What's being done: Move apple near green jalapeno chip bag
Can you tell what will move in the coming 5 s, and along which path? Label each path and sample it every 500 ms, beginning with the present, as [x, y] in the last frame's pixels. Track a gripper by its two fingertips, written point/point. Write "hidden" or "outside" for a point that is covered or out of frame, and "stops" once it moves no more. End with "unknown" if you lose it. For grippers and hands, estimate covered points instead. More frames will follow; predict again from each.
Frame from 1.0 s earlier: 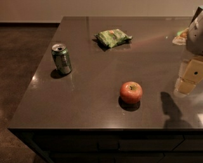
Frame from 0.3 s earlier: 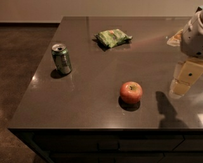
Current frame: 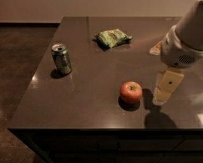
red apple: [131, 93] [131, 93] [131, 93] [131, 93] [130, 92] [130, 81] [129, 67] [126, 60] [124, 54] [122, 50] [120, 46]
robot gripper: [158, 103]/[151, 52] [145, 110]/[138, 62] [137, 116]/[130, 69] [131, 110]/[126, 78] [128, 104]/[126, 83] [127, 91]/[126, 72] [125, 76]/[127, 60] [121, 68]/[126, 53] [117, 60]/[125, 47] [115, 56]/[123, 44] [113, 52]/[121, 40]

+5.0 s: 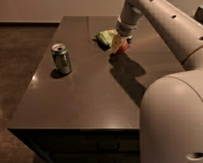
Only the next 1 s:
robot gripper: [113, 52]/[121, 40] [111, 54]/[121, 41] [108, 57]/[124, 39]

